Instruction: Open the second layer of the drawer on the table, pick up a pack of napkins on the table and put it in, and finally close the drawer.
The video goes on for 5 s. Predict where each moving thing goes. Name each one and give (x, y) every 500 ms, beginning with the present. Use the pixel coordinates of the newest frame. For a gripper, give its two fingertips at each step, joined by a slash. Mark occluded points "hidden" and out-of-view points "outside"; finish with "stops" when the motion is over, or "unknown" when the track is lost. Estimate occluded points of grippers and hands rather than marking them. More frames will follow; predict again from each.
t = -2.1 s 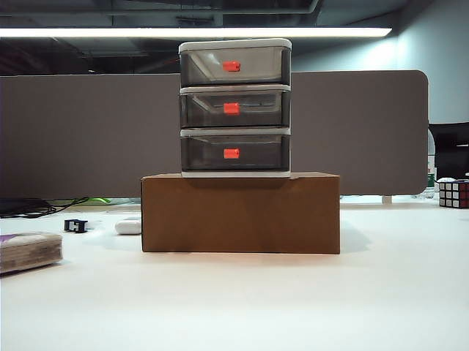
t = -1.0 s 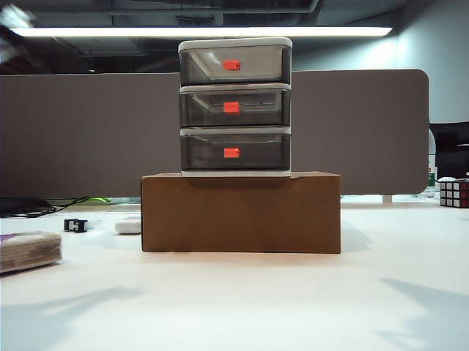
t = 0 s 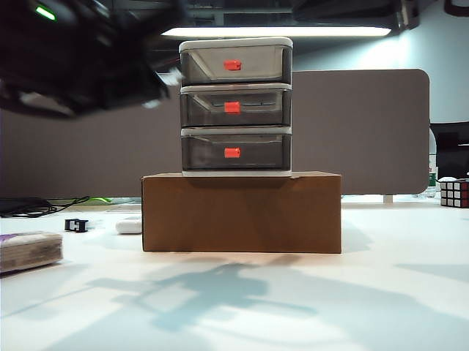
robot's left gripper: (162, 89)/(166, 87) (235, 117)/(239, 116) (219, 113)/(254, 107) (208, 115)/(242, 111) (214, 112)/(248, 108) (209, 111)/(240, 107) (219, 111)/(249, 106) (223, 110)/(243, 107) (226, 109)/(246, 106) (230, 109)/(243, 107) (237, 106)/(242, 105)
robot's right gripper: (296, 17)/(296, 17) (275, 21)/(275, 21) (275, 21)/(275, 21) (275, 23)/(275, 23) (275, 25)/(275, 25) (273, 48)/(273, 48) (273, 47)/(273, 47) (272, 33)/(272, 33) (253, 61)/(253, 61) (257, 57)/(257, 57) (264, 60)/(264, 60)

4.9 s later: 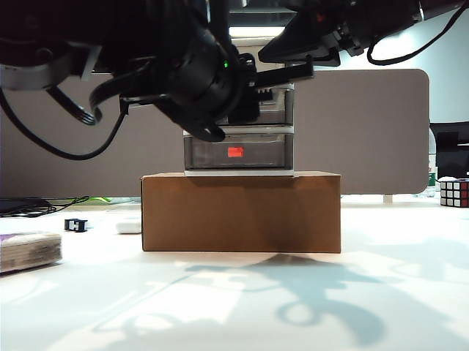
pack of napkins: (25, 252) (25, 252) (25, 252) (25, 252) (25, 252) (25, 252) (25, 252) (26, 248) (66, 145) hidden (255, 63)
translucent second drawer with red handle: (239, 108) (248, 103) (254, 99) stops
robot's left gripper: (236, 107)/(241, 106) (248, 108)/(254, 107) (258, 101)/(264, 100) (154, 18)/(200, 13) (19, 61)/(24, 60) outside outside/(26, 242) (18, 255)/(43, 265) (79, 151)/(90, 153) outside (258, 58)/(269, 60)
robot's right gripper: (263, 59)/(263, 59) (265, 61)/(265, 61) (265, 61)/(265, 61) (267, 65)/(267, 65) (263, 51)/(263, 51) (258, 51)/(258, 51) (258, 59)/(258, 59) (258, 61)/(258, 61) (272, 12)/(272, 12) outside outside

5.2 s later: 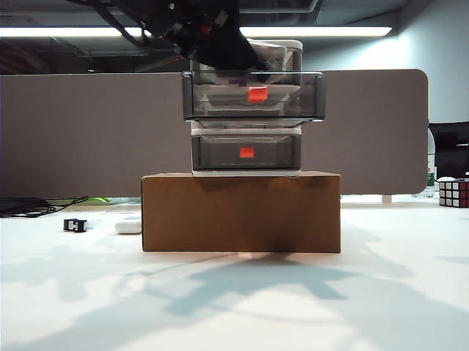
pack of napkins: (255, 63) (262, 72) (270, 79) (278, 83) (278, 83) (270, 90) (263, 97) (265, 99) (261, 103) (257, 108) (254, 112)
translucent second drawer with red handle: (254, 99) (254, 99) (254, 99) (254, 99) (254, 99) (254, 99) (254, 99) (254, 99) (251, 102) (249, 106) (248, 110)
robot's left gripper: (254, 67)/(264, 71) (259, 63)/(279, 64) (258, 60)/(282, 60) (238, 42)/(265, 43) outside (193, 11)/outside (194, 9)/outside (219, 18)/(220, 15) (243, 122)/(246, 122) (244, 75)/(247, 76) (219, 87)/(221, 87)
robot's right gripper: outside outside outside outside (328, 28)/(328, 28) (314, 49)/(314, 49) (284, 60)/(284, 60) (260, 23)/(260, 23) (247, 52)/(247, 52) (249, 55)/(249, 55) (250, 55)/(250, 55)

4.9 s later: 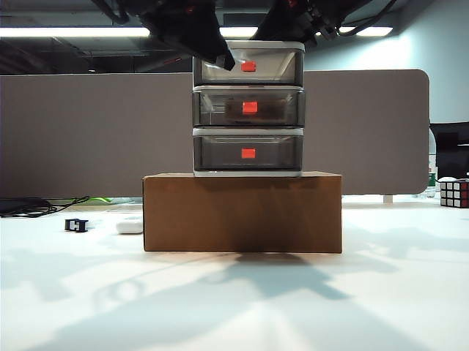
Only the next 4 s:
robot's left gripper: (229, 62)/(231, 63) (210, 111)/(212, 111) (138, 37)/(140, 37) (32, 19)/(33, 17) (17, 79)/(19, 77) outside outside outside outside
robot's right gripper: (250, 55)/(250, 55) (250, 56)/(250, 56) outside outside (458, 99)/(458, 99) outside outside stops

